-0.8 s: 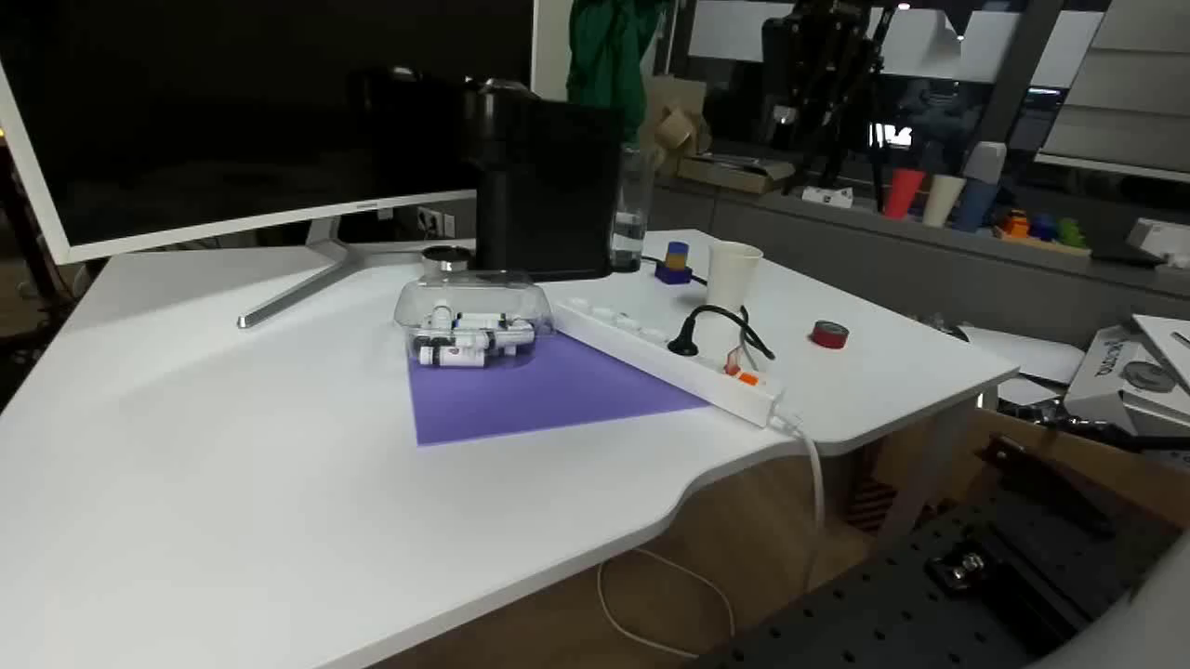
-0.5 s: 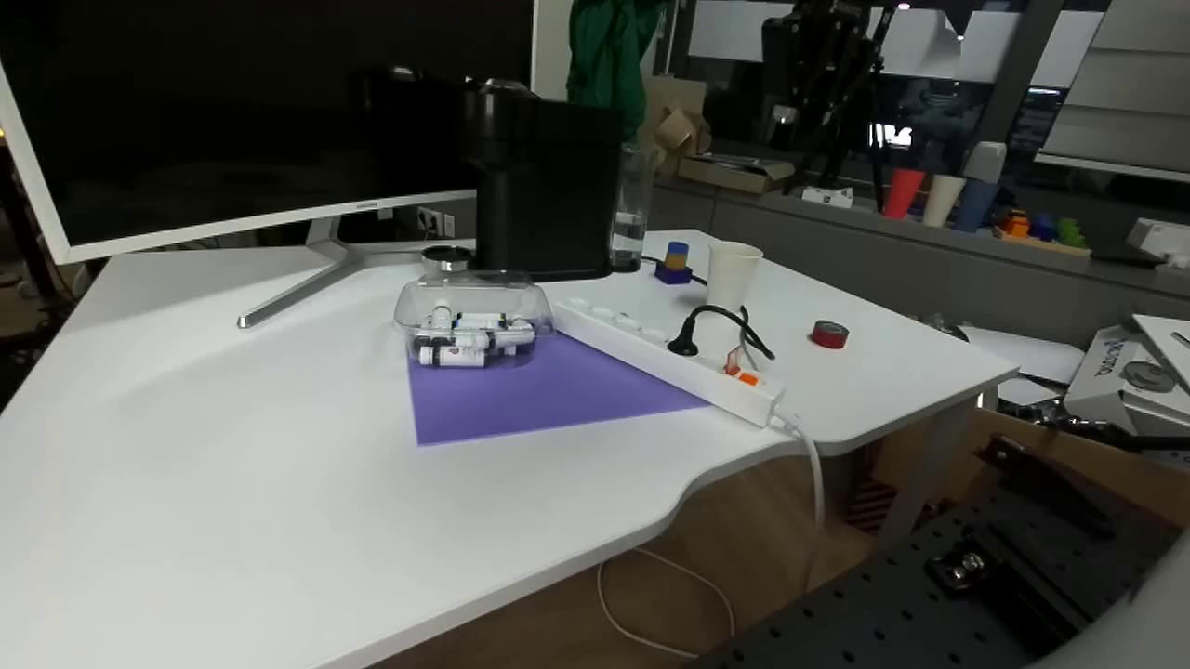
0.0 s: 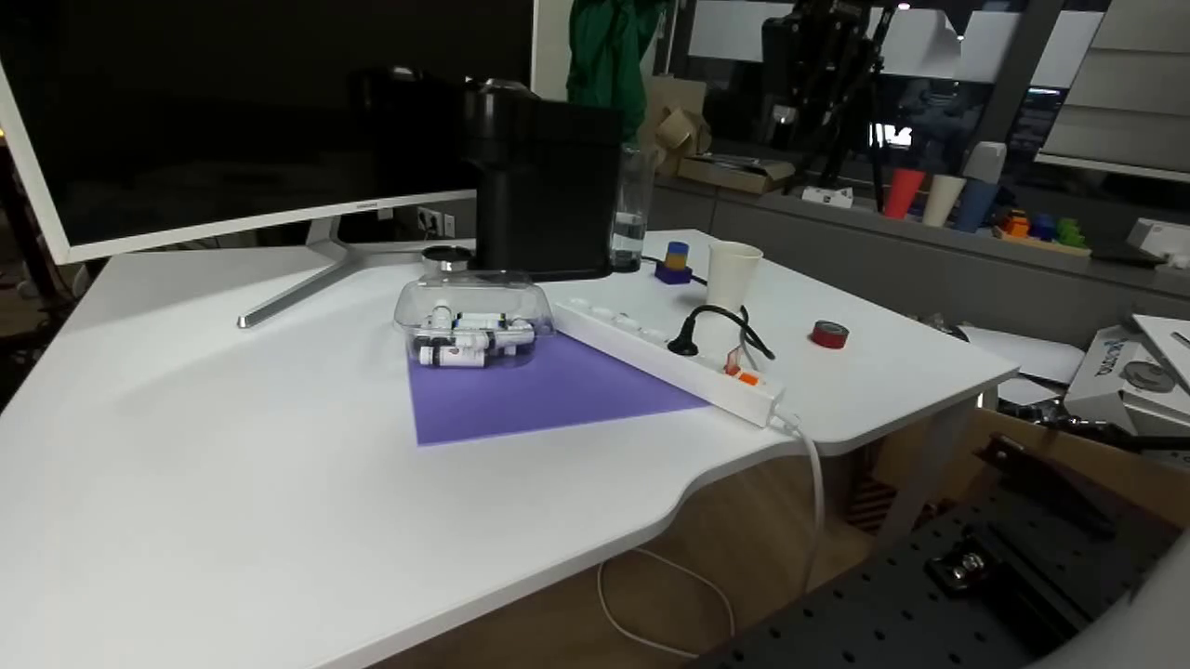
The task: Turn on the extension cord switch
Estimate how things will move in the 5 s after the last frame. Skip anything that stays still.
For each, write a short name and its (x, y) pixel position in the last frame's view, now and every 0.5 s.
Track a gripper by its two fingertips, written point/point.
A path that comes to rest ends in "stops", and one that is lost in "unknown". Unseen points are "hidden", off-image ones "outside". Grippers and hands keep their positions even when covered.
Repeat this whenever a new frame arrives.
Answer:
gripper: (800, 150)/(782, 149) (775, 165)/(750, 169) (758, 251)/(757, 251) (774, 286)/(774, 286) (764, 303)/(763, 303) (772, 339)/(772, 339) (771, 351)/(771, 352) (757, 355)/(757, 355) (758, 366)/(758, 367) (756, 373)/(756, 373) (747, 373)/(747, 373)

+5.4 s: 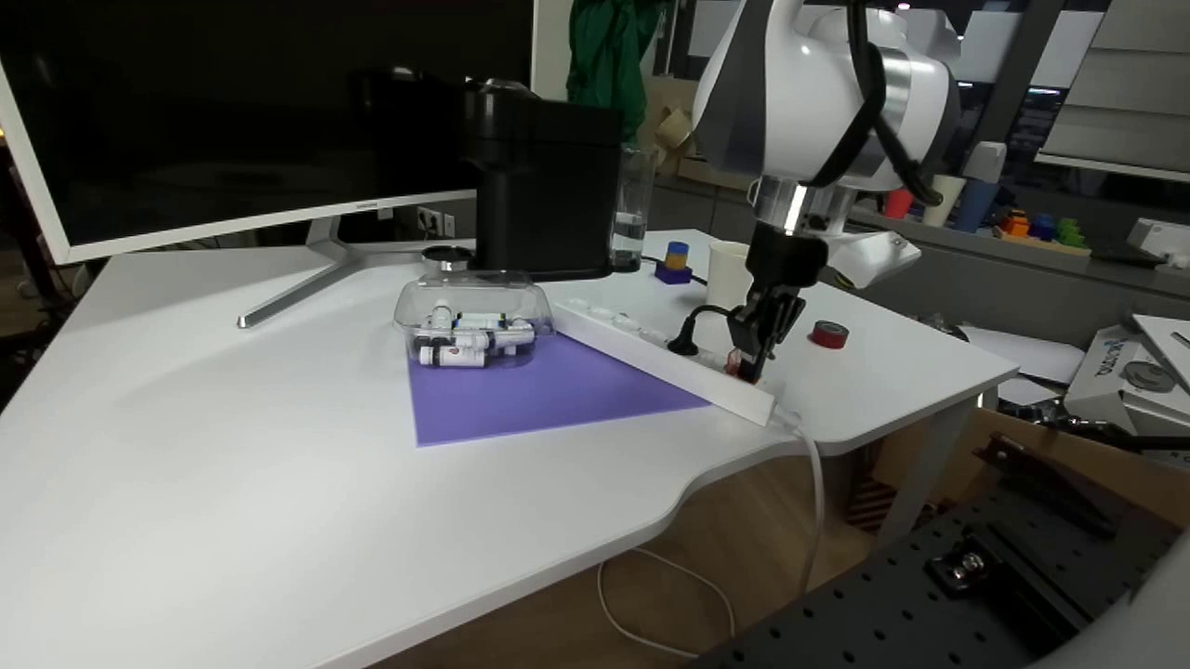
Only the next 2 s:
gripper: (749, 376)/(748, 376) (748, 377)/(748, 377) (748, 377)/(747, 377) (768, 329)/(767, 330) (837, 212)/(820, 220)

